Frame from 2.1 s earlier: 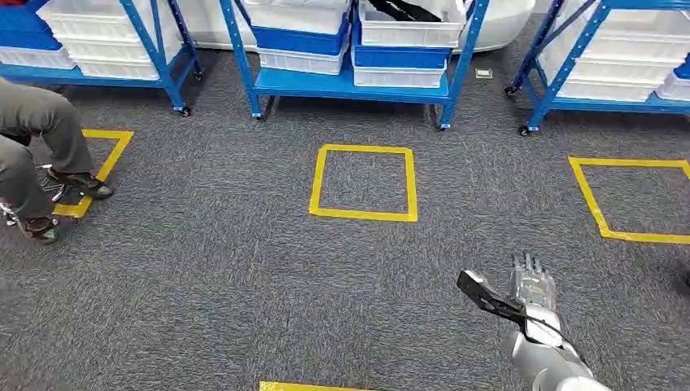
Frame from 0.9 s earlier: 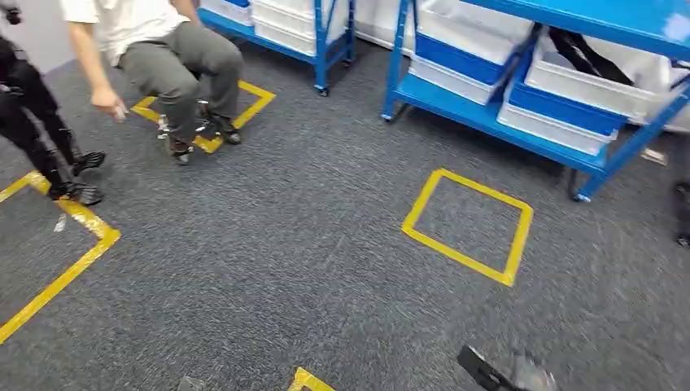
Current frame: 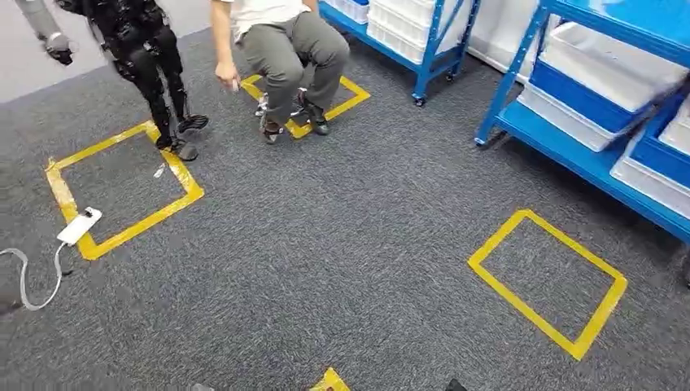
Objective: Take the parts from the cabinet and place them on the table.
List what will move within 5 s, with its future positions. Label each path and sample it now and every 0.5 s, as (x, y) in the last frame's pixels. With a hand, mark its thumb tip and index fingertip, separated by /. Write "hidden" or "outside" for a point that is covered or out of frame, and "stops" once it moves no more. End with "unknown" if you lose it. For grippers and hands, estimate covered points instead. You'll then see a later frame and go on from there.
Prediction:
human hand: (239, 82)/(234, 91) (272, 83)/(266, 91) (271, 82)/(266, 90) (279, 84)/(274, 91) (302, 80)/(296, 88) (323, 78)/(317, 85) (326, 78)/(322, 87) (304, 81)/(299, 89) (261, 87)/(255, 94) (213, 95)/(207, 100) (155, 113)/(147, 117)

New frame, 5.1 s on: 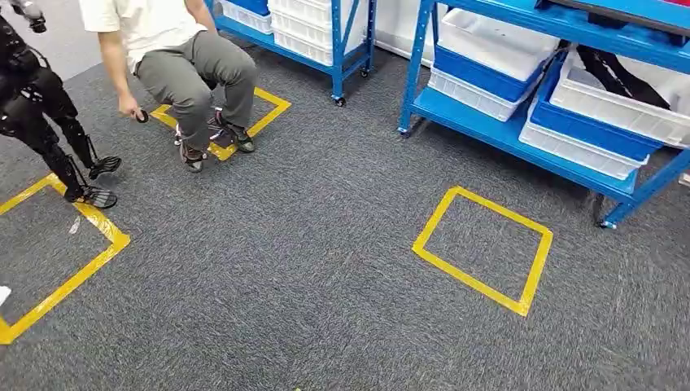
human hand: (143, 117)/(135, 120) (83, 145)/(73, 149) outside outside outside outside outside outside outside outside outside

